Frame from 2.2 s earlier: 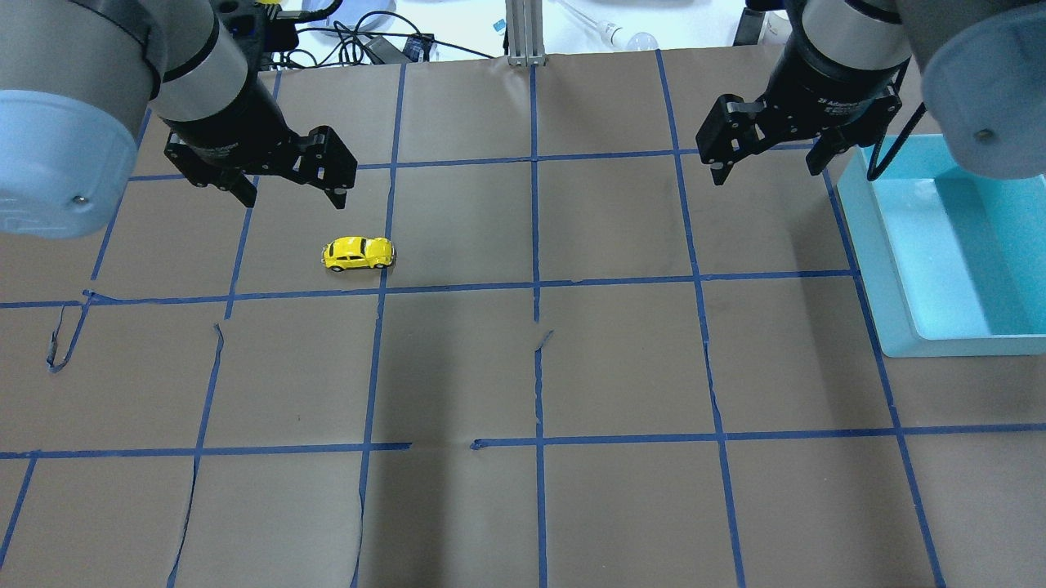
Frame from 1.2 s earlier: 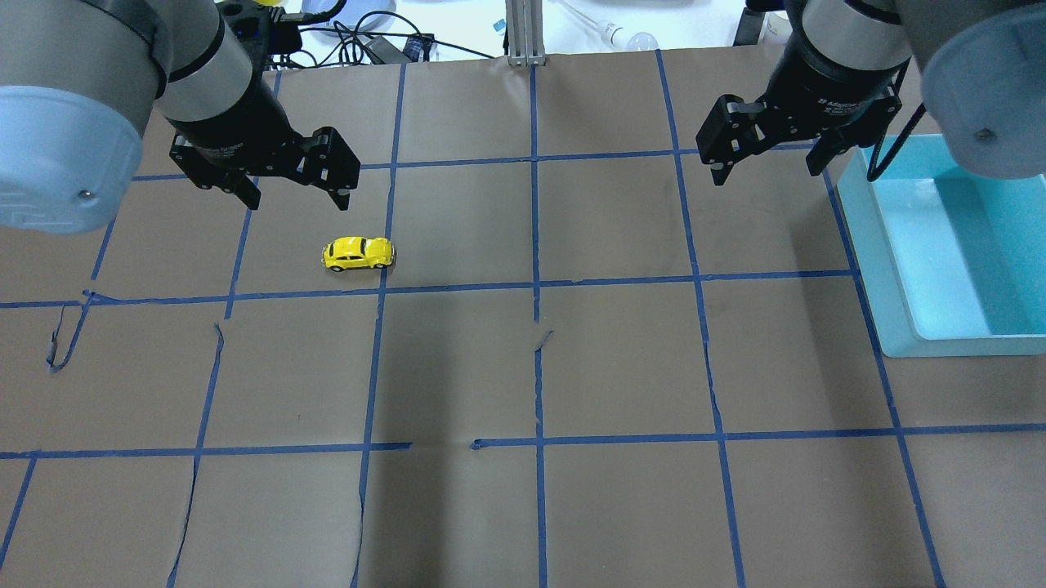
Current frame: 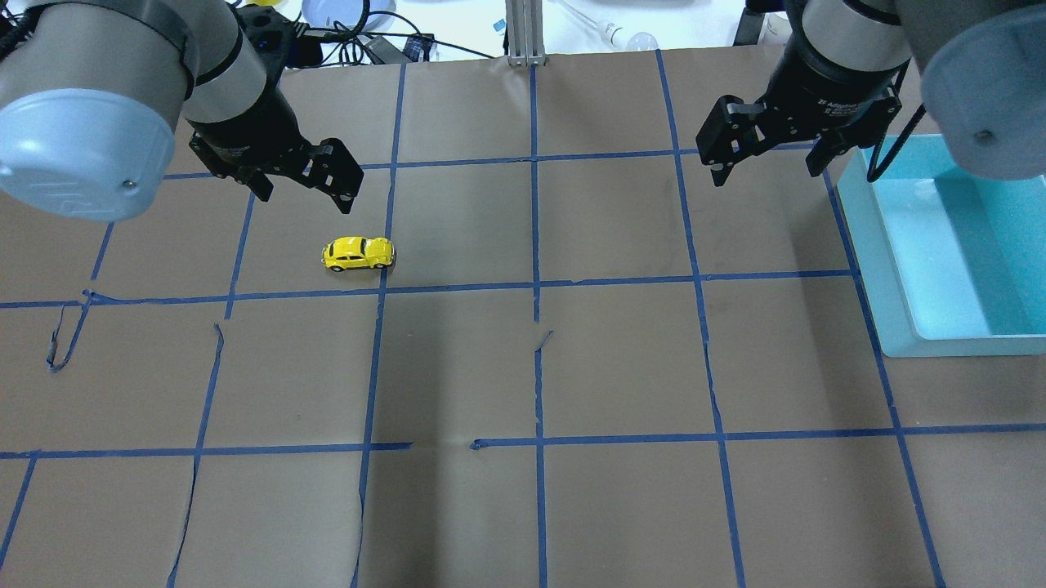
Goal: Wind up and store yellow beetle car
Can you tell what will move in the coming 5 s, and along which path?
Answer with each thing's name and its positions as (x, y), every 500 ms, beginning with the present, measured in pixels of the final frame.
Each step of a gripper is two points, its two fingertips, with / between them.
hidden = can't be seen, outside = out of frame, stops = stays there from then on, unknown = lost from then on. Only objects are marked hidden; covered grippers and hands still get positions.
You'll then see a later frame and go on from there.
robot's left gripper: (272, 196)/(346, 205) (265, 194)/(343, 198) (259, 195)/(339, 197) (261, 193)/(338, 199) (264, 191)/(339, 197) (265, 191)/(339, 197) (281, 184)/(342, 208) (318, 181)/(347, 226) (332, 175)/(333, 228) (351, 220)/(347, 267) (359, 231)/(356, 270)

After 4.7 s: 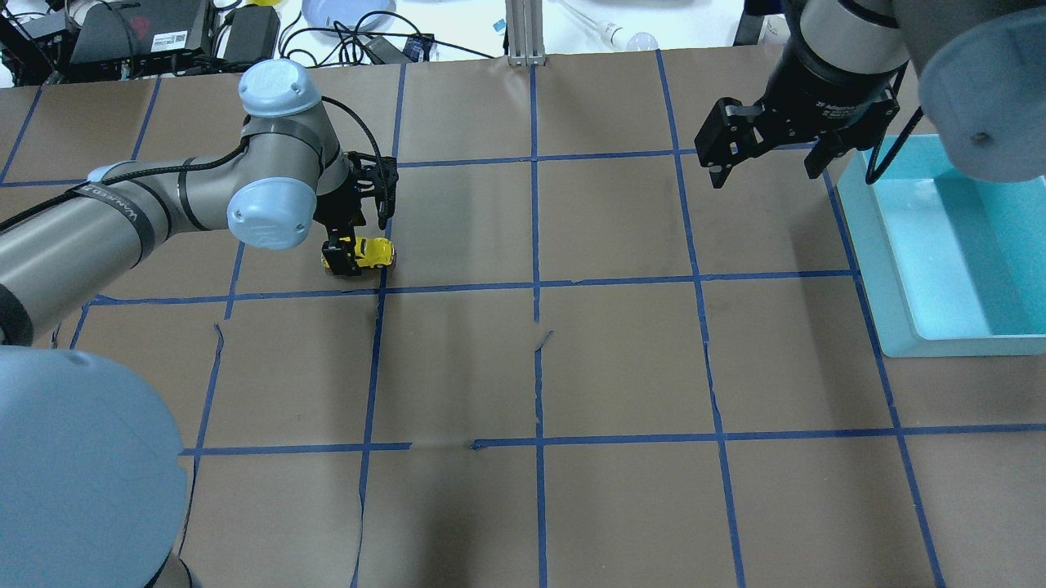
yellow beetle toy car: (358, 253) (358, 253) (358, 253) (352, 254) (330, 255) (305, 258) (285, 260) (313, 257) (426, 246) (623, 226) (763, 210)
robot's left gripper: (358, 226)/(355, 272) (355, 233)/(353, 269) (353, 236)/(351, 268) (348, 241)/(346, 262) (323, 243)/(321, 263) (292, 247)/(290, 268) (275, 249)/(273, 270) (268, 237)/(264, 275) (271, 231)/(267, 271) (282, 222)/(279, 262) (283, 209)/(290, 249)

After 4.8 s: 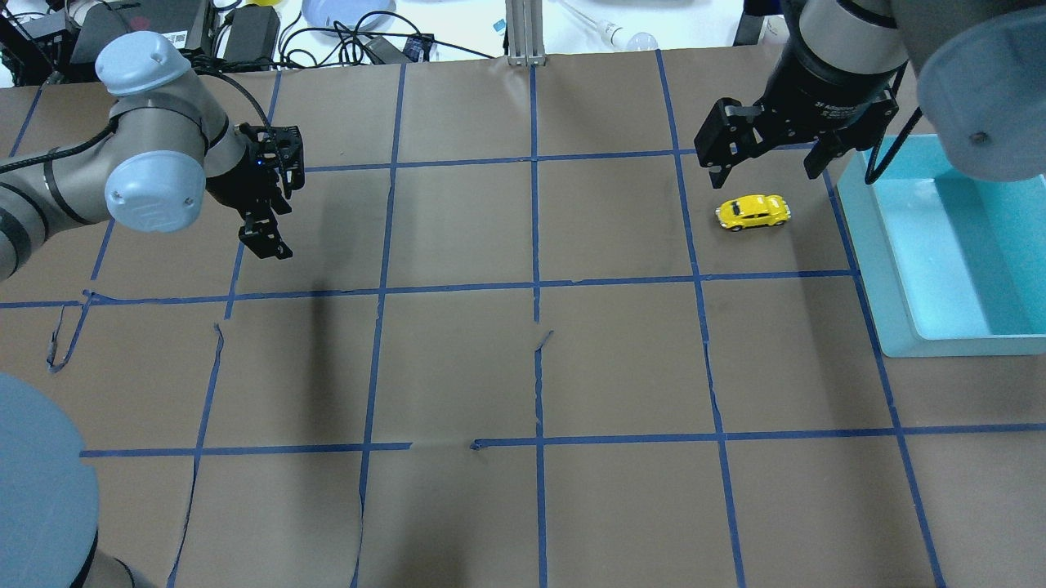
yellow beetle toy car: (752, 212) (782, 207) (801, 204) (801, 204) (801, 204) (801, 204) (801, 204) (801, 205) (797, 199) (800, 170) (858, 171)
robot's left gripper: (285, 215)/(287, 255) (276, 199)/(292, 234) (310, 162)/(344, 195) (303, 150)/(366, 172) (272, 153)/(355, 157) (256, 161)/(341, 159) (251, 167)/(335, 163) (252, 180)/(336, 174) stops
robot's right gripper: (718, 179)/(805, 171) (718, 179)/(805, 171) (716, 176)/(796, 157) (730, 175)/(778, 133) (774, 196)/(788, 147) (788, 202)/(775, 153) (807, 211)/(787, 166) (816, 219)/(799, 180) (806, 209)/(797, 187) (795, 179)/(786, 155) (876, 169)/(868, 143)

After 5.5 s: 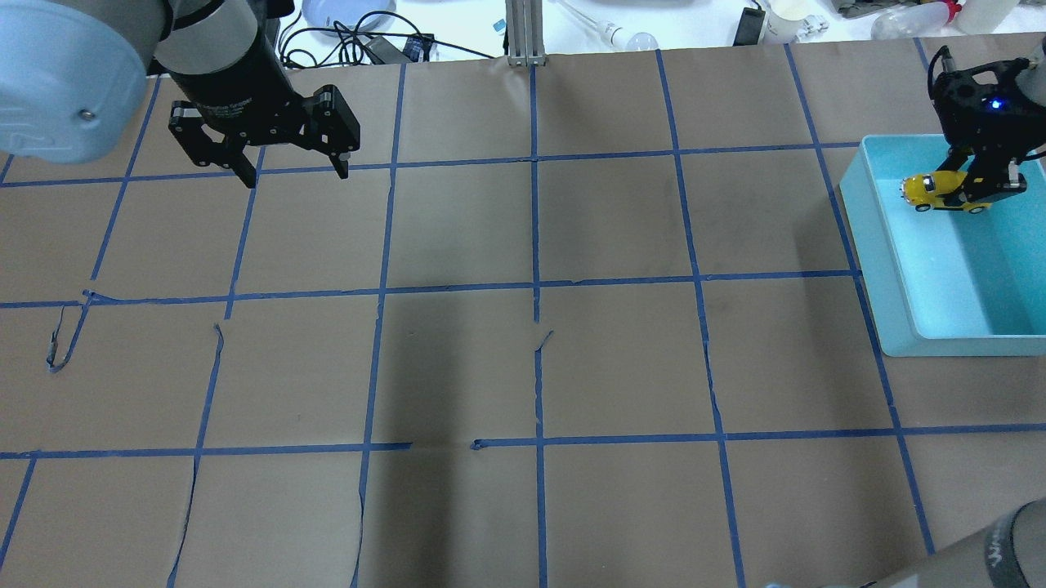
yellow beetle toy car: (943, 191) (943, 234) (939, 252) (935, 261) stops
robot's right gripper: (951, 197)/(944, 171) (958, 239)/(952, 213) (948, 263)/(942, 239) (963, 267)/(950, 217) (1031, 228)/(1011, 168) outside outside (911, 153)/(946, 98) (772, 157)/(832, 110) (698, 149)/(782, 129) (681, 116)/(771, 116)

